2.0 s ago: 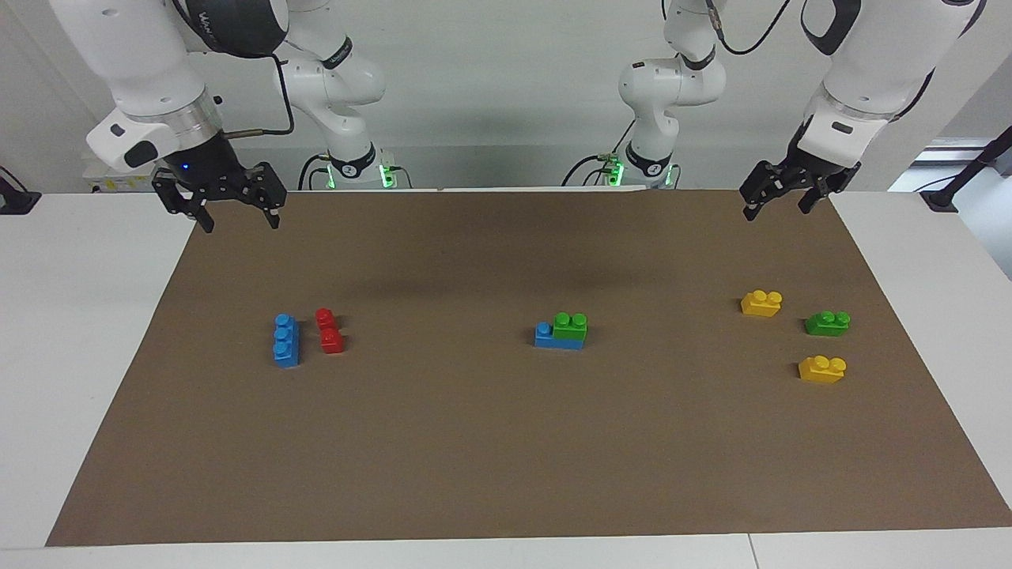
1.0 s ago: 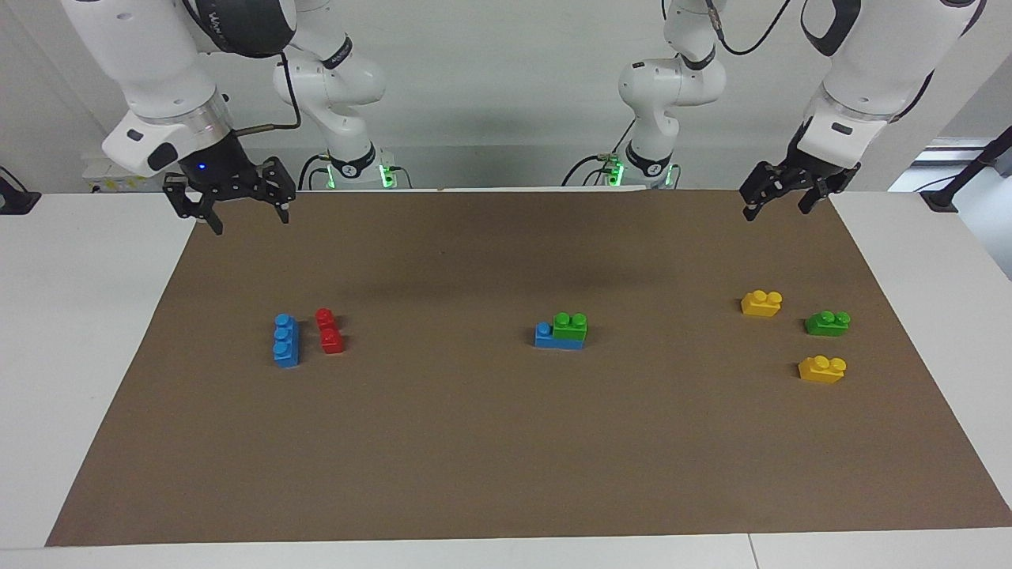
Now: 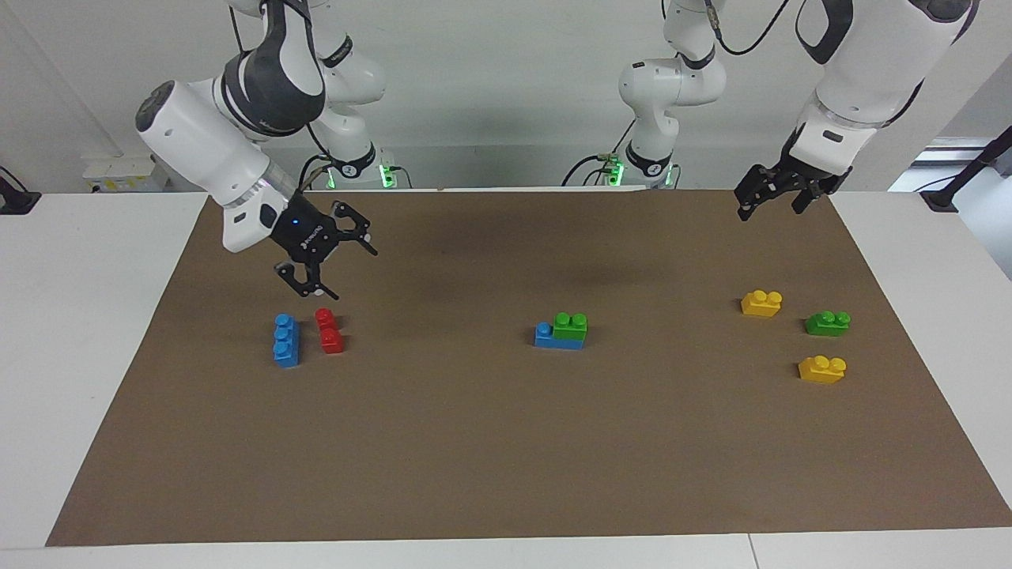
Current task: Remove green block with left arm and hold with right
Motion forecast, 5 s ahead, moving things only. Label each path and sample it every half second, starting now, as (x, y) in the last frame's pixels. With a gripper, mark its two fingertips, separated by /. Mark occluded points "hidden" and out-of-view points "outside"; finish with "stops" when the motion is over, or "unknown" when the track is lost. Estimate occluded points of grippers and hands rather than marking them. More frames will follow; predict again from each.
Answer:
robot's left gripper: (747, 216)/(797, 208) (734, 216)/(777, 200) (676, 228)/(707, 203) (651, 243)/(659, 210) (613, 259)/(612, 226) (599, 290)/(593, 255) (593, 309)/(585, 274) (595, 326)/(585, 290) (591, 339)/(581, 302) (590, 347)/(580, 309) (591, 347)/(579, 310)
robot's right gripper: (338, 297)/(374, 256) (422, 308)/(448, 268) (427, 329)/(447, 291) (477, 330)/(495, 295) (487, 343)/(507, 309) (510, 344)/(528, 311) (515, 346)/(533, 314) (526, 350)/(544, 317) (531, 361)/(549, 328) (546, 354)/(564, 324) (550, 352)/(563, 330)

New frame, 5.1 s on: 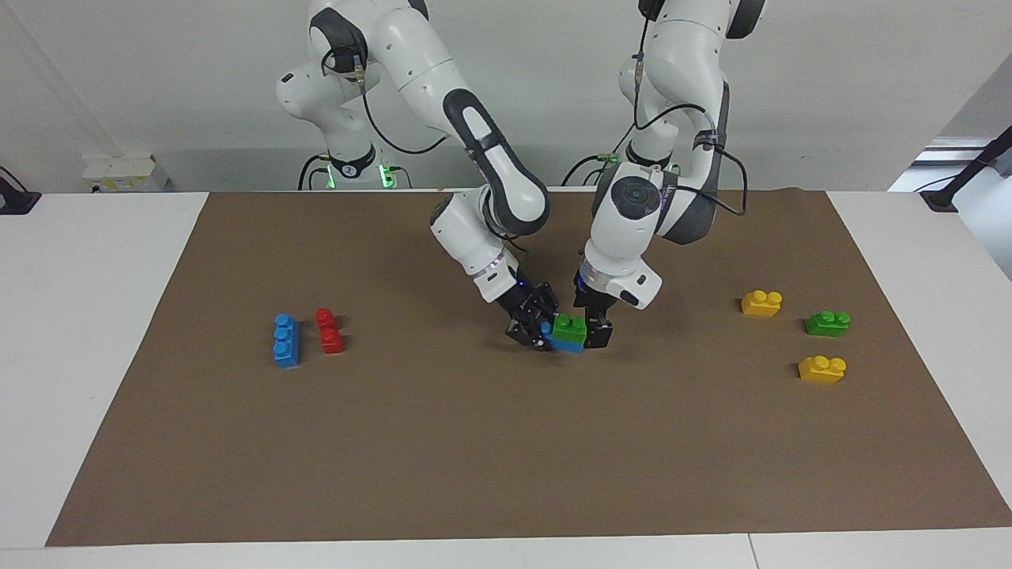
green block: (569, 329) (569, 332) (568, 333) (566, 332) (566, 332) (566, 332) (574, 329) (607, 322) (650, 326) (698, 331) (728, 334)
long blue block: (560, 338) (560, 341) (560, 343) (560, 343) (560, 343) (560, 343) (561, 344) (557, 344) (552, 345) (538, 340) (519, 320)
robot's left gripper: (590, 347)/(579, 310) (590, 348)/(579, 310) (587, 356)/(578, 320) (573, 354)/(572, 321) (578, 348)/(581, 321) (576, 345)/(578, 330) (581, 343)/(582, 328) (613, 330)/(613, 316) (662, 337)/(659, 323) (715, 343)/(713, 328) (741, 346)/(742, 333)
robot's right gripper: (551, 351)/(563, 332) (554, 349)/(561, 337) (555, 348)/(562, 336) (555, 348)/(562, 336) (556, 348)/(563, 336) (556, 348)/(563, 336) (556, 349)/(563, 337) (551, 353)/(557, 341) (550, 350)/(554, 338) (536, 358)/(539, 345) (513, 339)/(515, 324)

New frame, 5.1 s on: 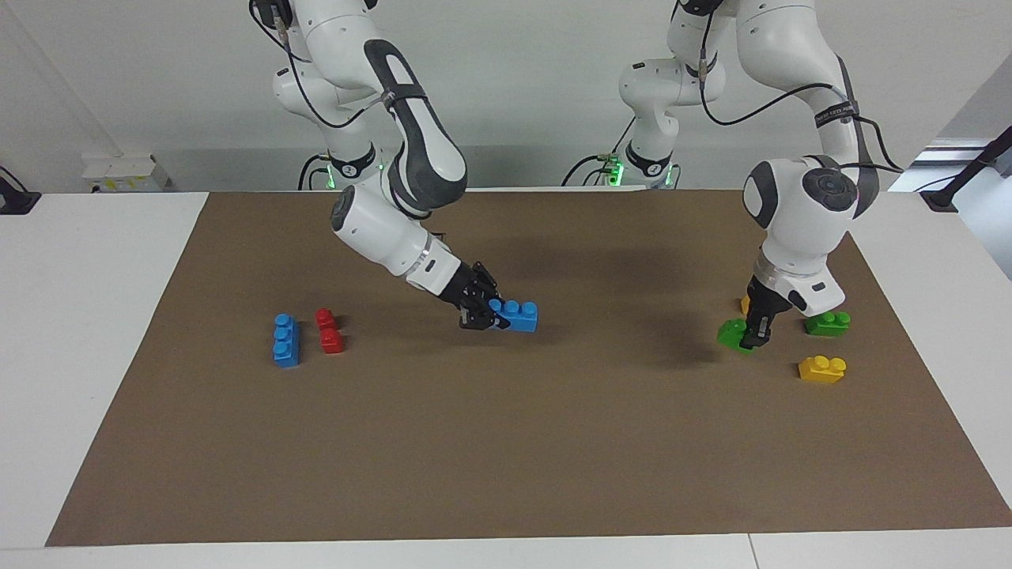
green block: (735, 335) (762, 339) (759, 351) stops
long blue block: (514, 315) (446, 284) (337, 269) (330, 263) (311, 247) (316, 250) (317, 260) stops
robot's left gripper: (748, 346)/(749, 333) (776, 349)/(777, 337) (770, 360)/(773, 348) (768, 366)/(773, 354) (766, 370)/(777, 346) (777, 367)/(790, 335) (769, 349)/(788, 315) (781, 313)/(815, 285) (785, 279)/(836, 264) (776, 233)/(827, 226) (774, 206)/(826, 200)
robot's right gripper: (508, 328)/(509, 314) (440, 293)/(440, 279) (330, 280)/(332, 265) (327, 273)/(330, 260) (306, 256)/(310, 244) (314, 259)/(317, 247) (316, 270)/(318, 259) (319, 280)/(322, 253) (317, 268)/(322, 235) (312, 249)/(321, 211) (322, 232)/(349, 194)

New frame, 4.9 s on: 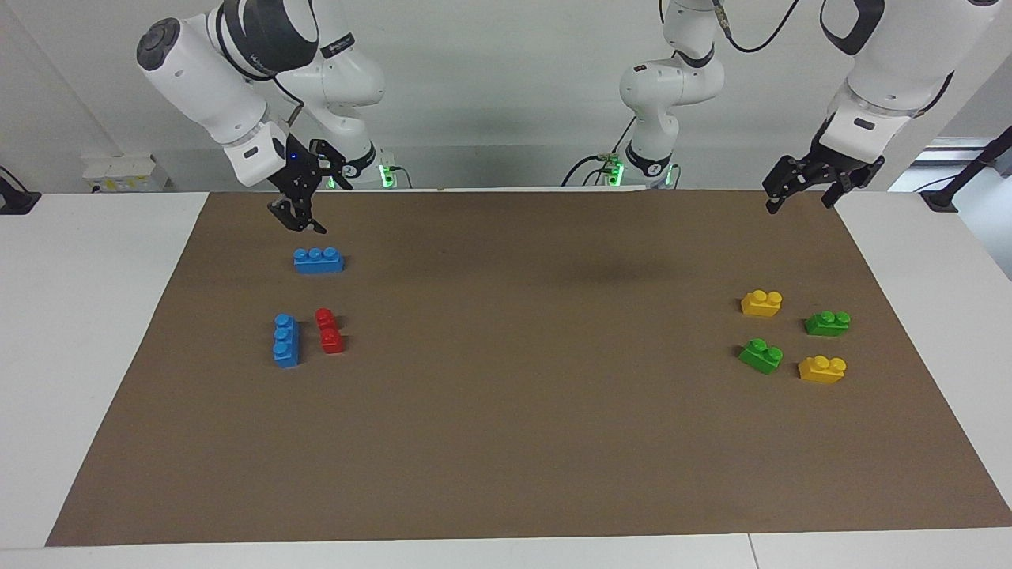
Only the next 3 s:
robot's left gripper: (776, 209)/(827, 203) (773, 196)/(825, 190) (771, 194)/(823, 188) (769, 194)/(820, 189) stops
robot's right gripper: (324, 232)/(348, 192) (290, 242)/(335, 217) (252, 241)/(308, 226) (235, 242)/(291, 230) (206, 226)/(266, 221) stops

